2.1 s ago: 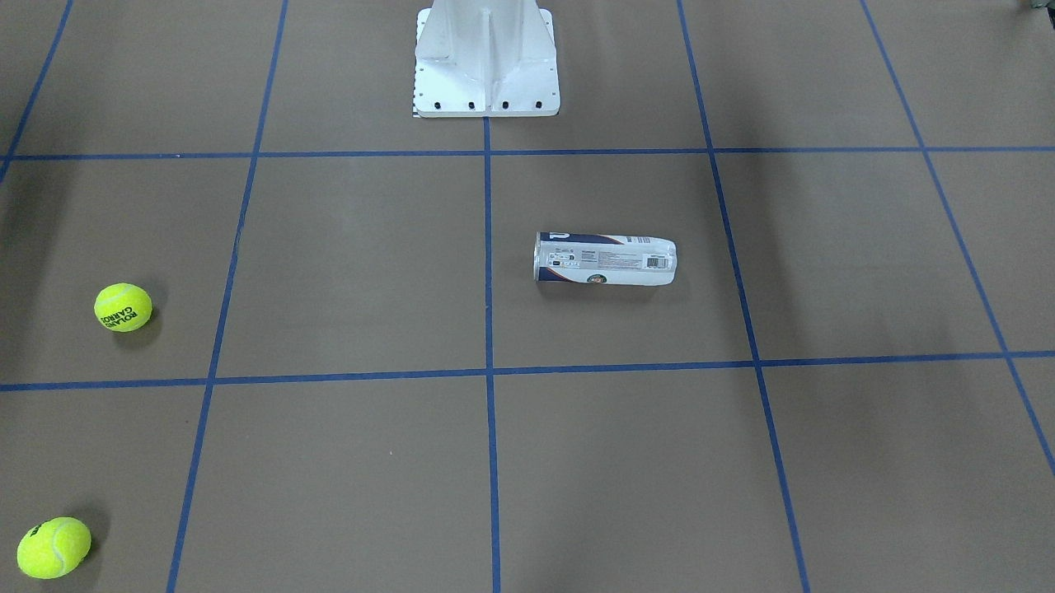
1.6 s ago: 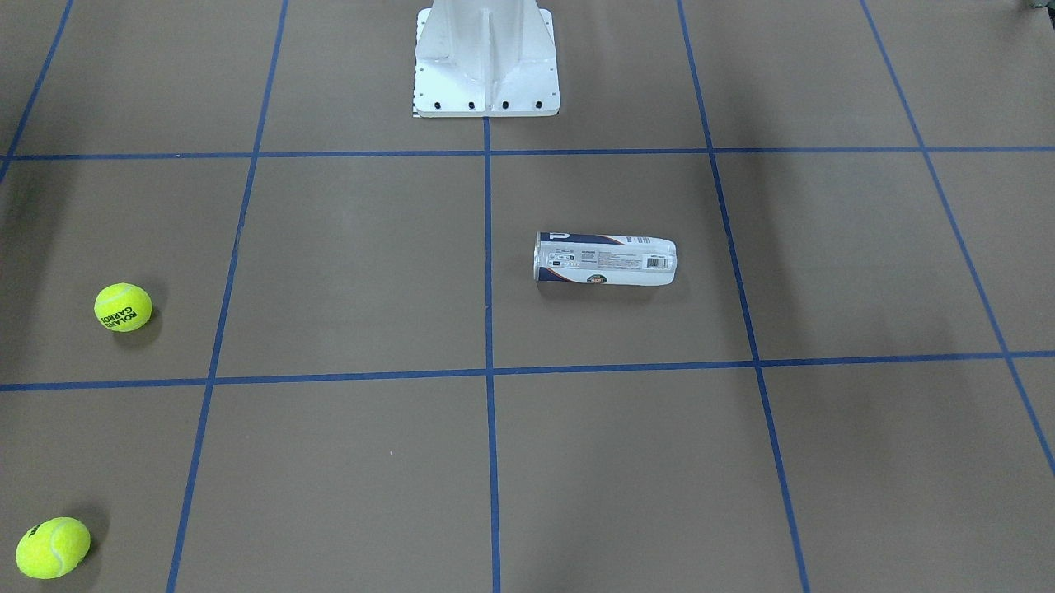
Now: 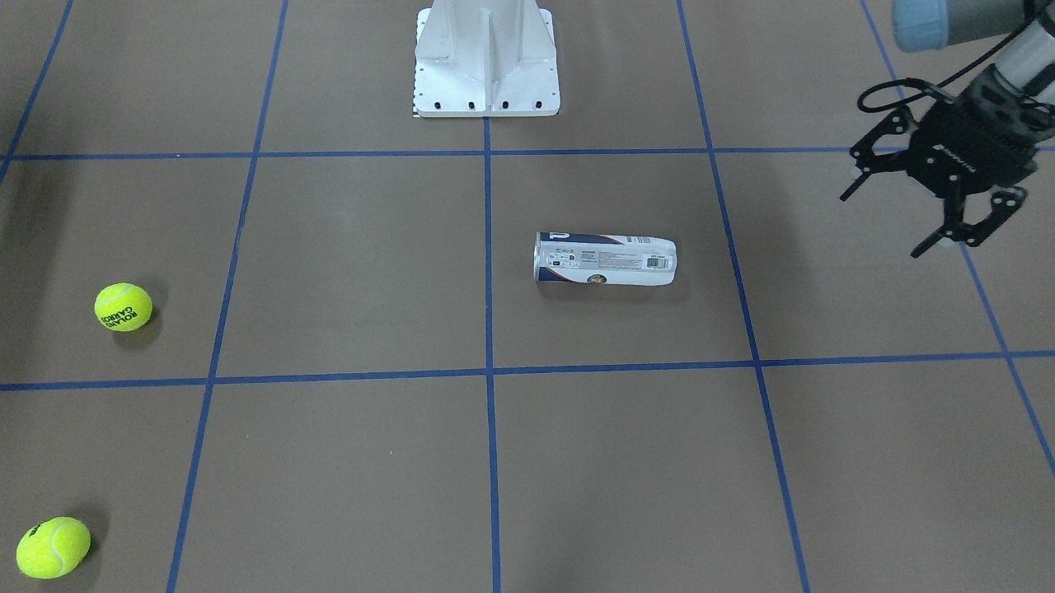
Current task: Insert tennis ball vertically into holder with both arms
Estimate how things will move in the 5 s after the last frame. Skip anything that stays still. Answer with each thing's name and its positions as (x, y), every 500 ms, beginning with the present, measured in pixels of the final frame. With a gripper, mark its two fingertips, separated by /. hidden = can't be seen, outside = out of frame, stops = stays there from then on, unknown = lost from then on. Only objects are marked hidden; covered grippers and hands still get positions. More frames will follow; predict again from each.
robot's left gripper: (906, 251)/(843, 199) (705, 229)/(666, 170) (616, 244)/(595, 193) (566, 252)/(555, 205) (528, 268)/(521, 223) (531, 272)/(524, 228) (538, 273)/(531, 229) stops

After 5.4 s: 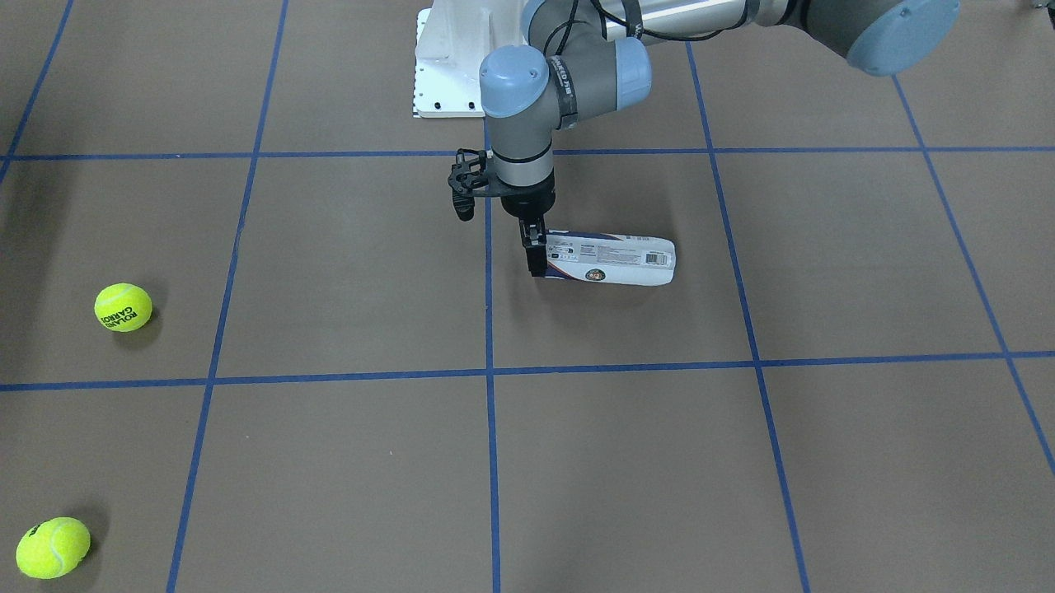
clear tennis ball can with white and navy label: (605, 257) (586, 254) (525, 220) (497, 214) (506, 238) (515, 261) (523, 280) (529, 290) stops
robot's left gripper: (538, 271)/(534, 233) (517, 265)/(513, 232) (480, 218)/(460, 188) (437, 176)/(394, 142) (485, 185)/(435, 142) (533, 242)/(488, 197) (550, 266)/(506, 226) (552, 276)/(508, 238) (555, 279)/(509, 239) (557, 276)/(503, 229) (554, 256)/(494, 204)

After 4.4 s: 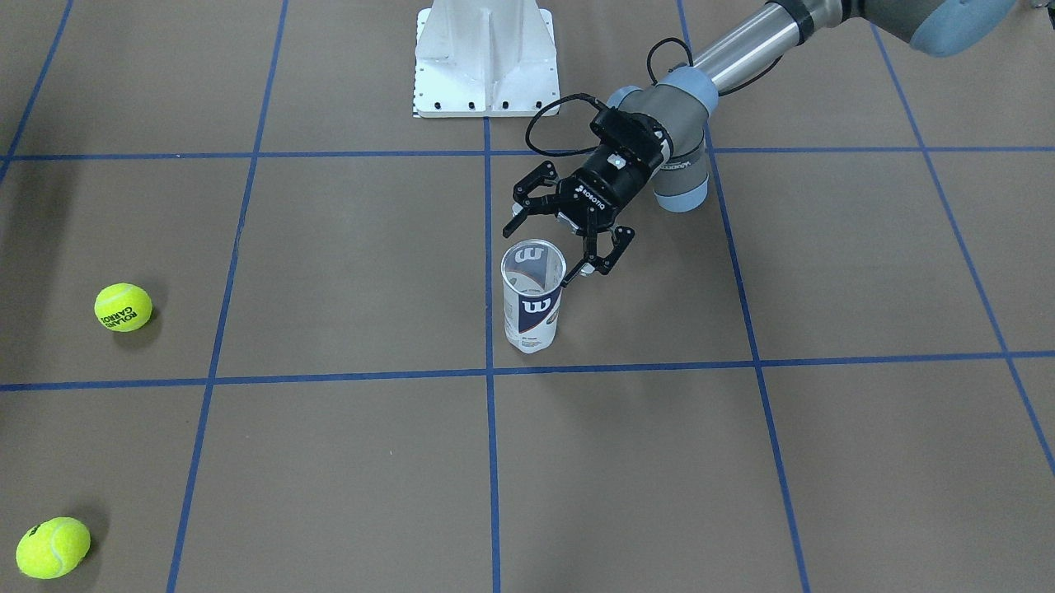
robot's left gripper: (560, 279)/(506, 233) (552, 260)/(494, 210) (576, 246)/(502, 195) (668, 313)/(580, 274) (774, 334)/(695, 305) (770, 323)/(699, 291) (726, 317)/(657, 289) (725, 318)/(657, 290) stops
robot's right gripper: outside outside outside outside outside (45, 293)/outside (106, 303)/(40, 313) (144, 312)/(81, 326) (152, 312)/(91, 326) (158, 307)/(98, 321) (165, 304)/(107, 318)

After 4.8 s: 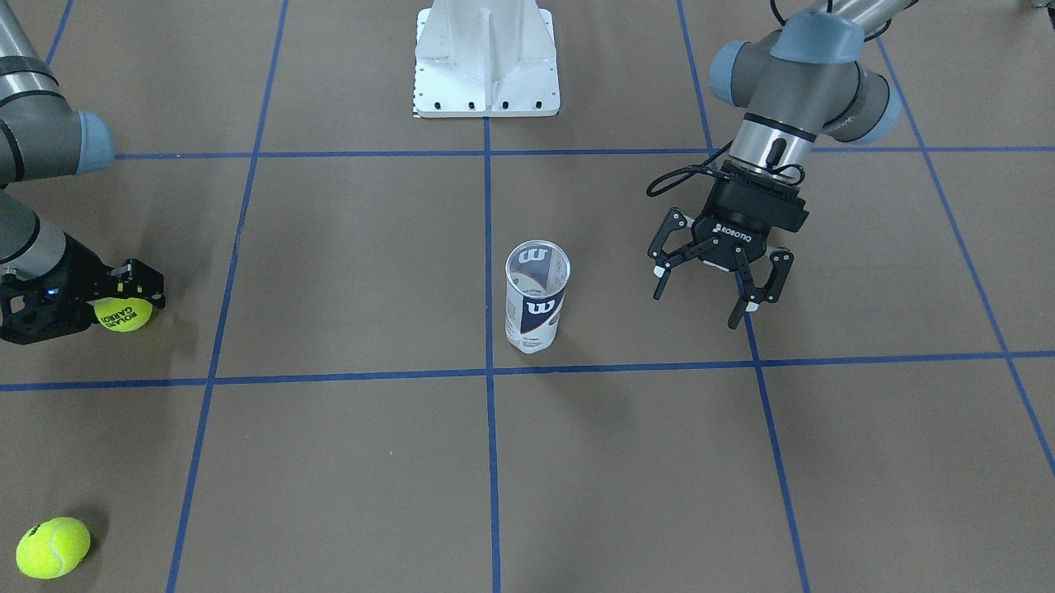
yellow tennis ball with black lettering: (124, 306) (126, 308) (128, 309) (136, 310) (151, 312) (161, 314) (166, 316) (171, 319) stops
robot's left gripper: (726, 324)/(658, 297) (722, 327)/(653, 299) (701, 333)/(636, 306) (665, 310)/(607, 280) (635, 281)/(583, 249) (585, 273)/(536, 242) (573, 283)/(523, 253) (570, 293)/(520, 264) (561, 300)/(510, 272) (566, 306)/(514, 278) (565, 308)/(513, 280)
robot's right gripper: (162, 305)/(103, 318) (162, 307)/(120, 318) (159, 306)/(117, 319) (168, 309)/(125, 324) (186, 311)/(142, 327) (198, 314)/(153, 331) (207, 318)/(161, 334) stops

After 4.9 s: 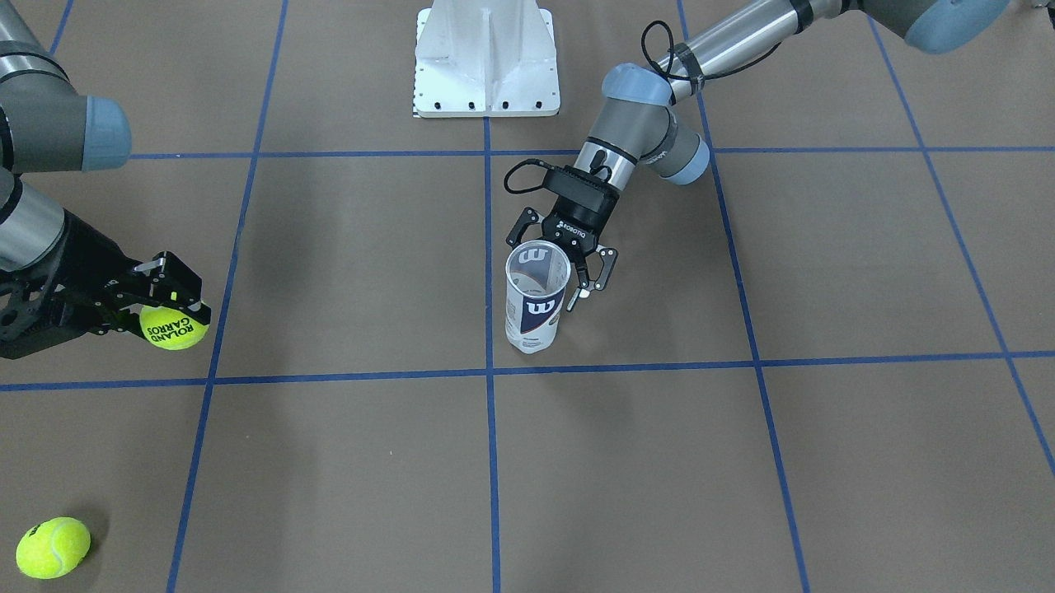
yellow tennis ball with black lettering: (173, 321) (174, 321) (175, 321) (189, 318) (258, 302) (326, 286) (416, 268) (517, 248) (536, 250) (535, 261) (532, 269)
robot's left gripper: (565, 308)/(513, 280) (562, 312)/(510, 285) (562, 321)/(509, 294) (557, 330)/(504, 303) (552, 332)/(505, 308) (548, 332)/(507, 311) stops
robot's right gripper: (208, 320)/(162, 336) (208, 321)/(162, 336) (209, 320)/(163, 336) (211, 320)/(165, 336) (218, 318)/(172, 335) (316, 301)/(267, 315) (482, 254)/(429, 268) (551, 248)/(498, 261) (569, 253)/(517, 265) (571, 253)/(519, 265) (581, 245)/(507, 262)

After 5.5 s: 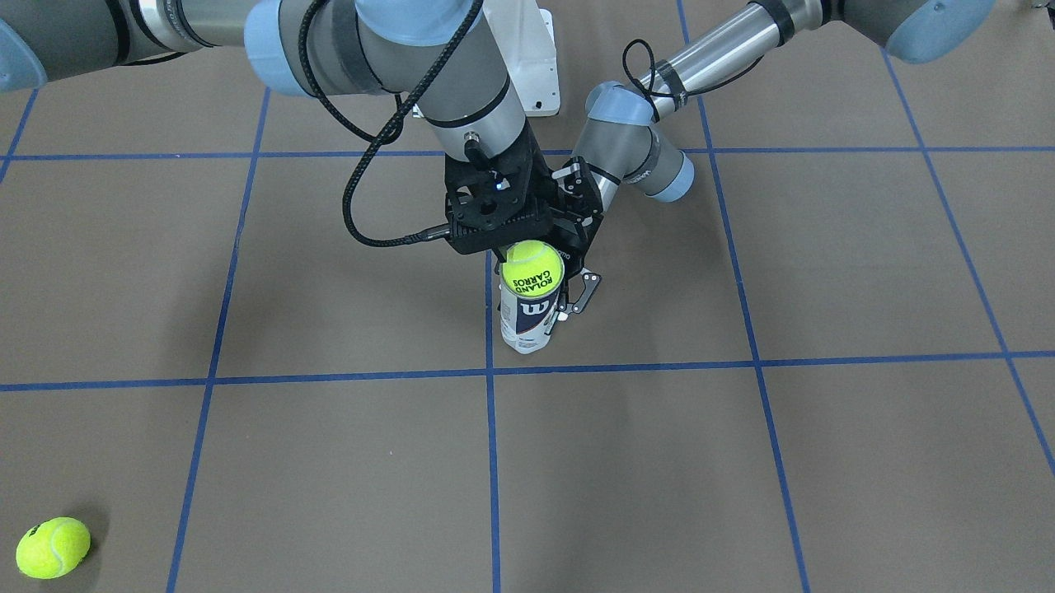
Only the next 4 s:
yellow tennis ball with black lettering: (532, 269) (532, 294) (531, 320) (531, 326) stops
robot's right gripper: (582, 240)/(508, 259) (582, 238)/(509, 258) (543, 265)/(529, 268) (431, 338)/(431, 338) (228, 444)/(228, 444) (93, 523)/(92, 523) (87, 524)/(16, 543) (70, 534)/outside (86, 534)/(0, 556)

